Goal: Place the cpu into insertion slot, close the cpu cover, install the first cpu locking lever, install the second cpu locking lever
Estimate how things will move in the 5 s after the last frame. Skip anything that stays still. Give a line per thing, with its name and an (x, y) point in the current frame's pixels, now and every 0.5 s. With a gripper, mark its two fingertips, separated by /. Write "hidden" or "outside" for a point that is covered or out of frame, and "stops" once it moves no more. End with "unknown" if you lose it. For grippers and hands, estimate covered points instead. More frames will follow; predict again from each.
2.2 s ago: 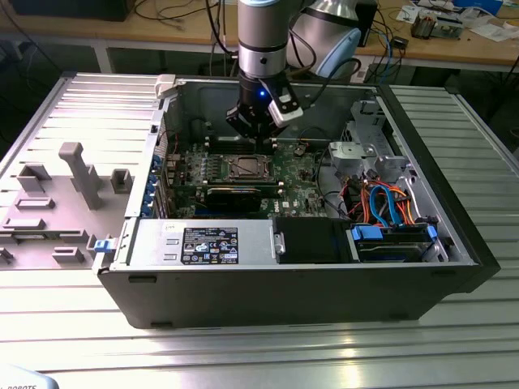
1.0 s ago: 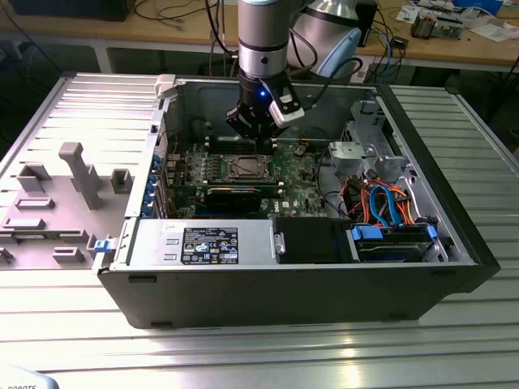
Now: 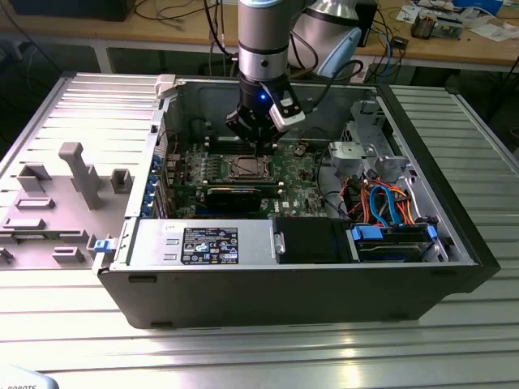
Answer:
gripper: (259, 155)/(259, 155) (259, 156)/(258, 156) (258, 156)/(257, 156) (257, 159)/(257, 159) (256, 163)/(256, 163) (256, 163)/(256, 163) (256, 163)/(256, 163) (256, 163)/(255, 163) (253, 163)/(253, 163) (253, 167)/(253, 167) (253, 170)/(252, 170)

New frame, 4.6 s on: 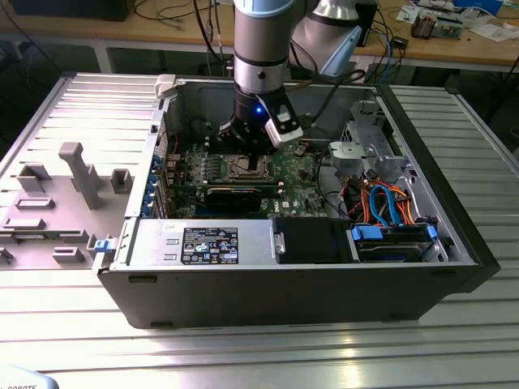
metal cpu locking lever: (255, 169) (254, 170) (252, 171) (251, 173) (250, 174) (248, 175) (247, 176) stops
gripper: (253, 168)/(253, 168) (252, 170)/(252, 170) (248, 170)/(248, 170) (245, 173)/(245, 173) (242, 175)/(242, 175) (239, 176)/(239, 176) (238, 177)/(237, 177) (235, 177)/(235, 177) (233, 179)/(233, 179) (231, 180)/(231, 180) (229, 181)/(229, 181)

